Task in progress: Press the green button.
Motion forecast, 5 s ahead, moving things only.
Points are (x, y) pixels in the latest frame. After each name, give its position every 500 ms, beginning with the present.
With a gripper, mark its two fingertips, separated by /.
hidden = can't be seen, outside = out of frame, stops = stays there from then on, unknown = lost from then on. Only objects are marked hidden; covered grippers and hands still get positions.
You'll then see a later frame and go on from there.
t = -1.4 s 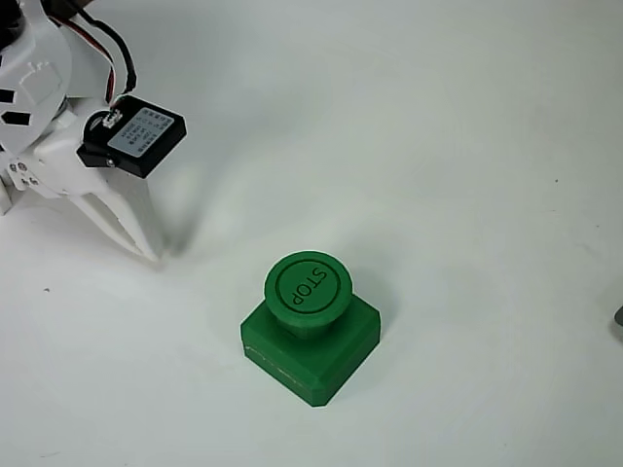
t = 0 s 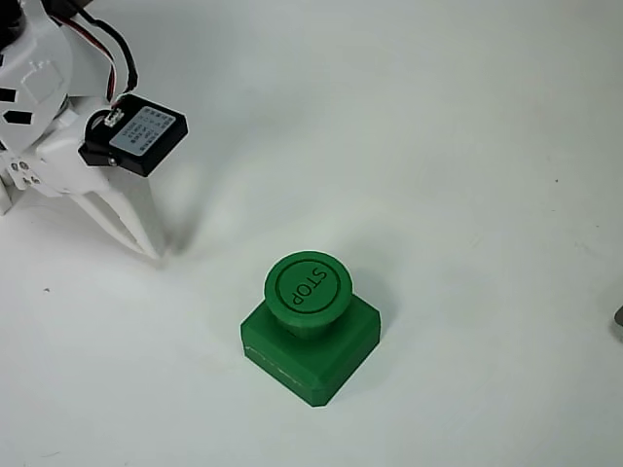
green stop button: (311, 329) (311, 329) (311, 329) (311, 329) (311, 329) (311, 329) (311, 329) (311, 330) (313, 334) (314, 335) (297, 339)
white robot gripper: (148, 256)/(160, 259) (143, 250)/(156, 255) (147, 210)/(164, 216) (194, 227)/(210, 235) (240, 244)/(257, 254) (270, 250)/(287, 259) (293, 258)/(310, 267) (292, 273)/(309, 282) (307, 279)/(324, 287) (324, 278)/(340, 285) (294, 262)/(310, 270)

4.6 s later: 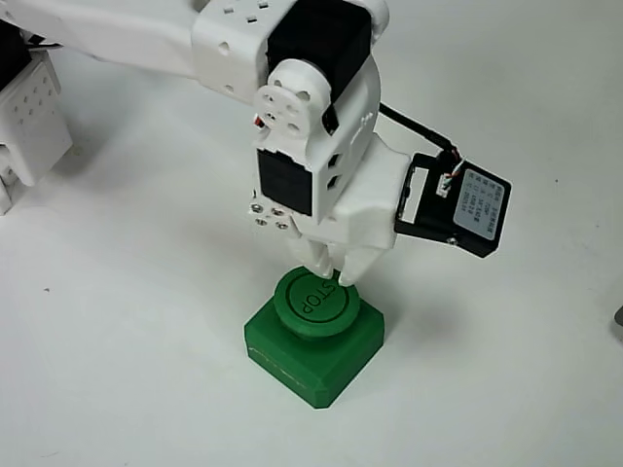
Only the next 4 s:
green stop button: (314, 336) (292, 340) stops
white robot gripper: (327, 277)/(344, 285) (285, 258)/(302, 267) (280, 208)/(298, 217) (248, 192)/(264, 198) (215, 176)/(230, 179) (182, 161)/(197, 161) (169, 190)/(183, 192) (157, 220)/(170, 223) (144, 249)/(157, 254)

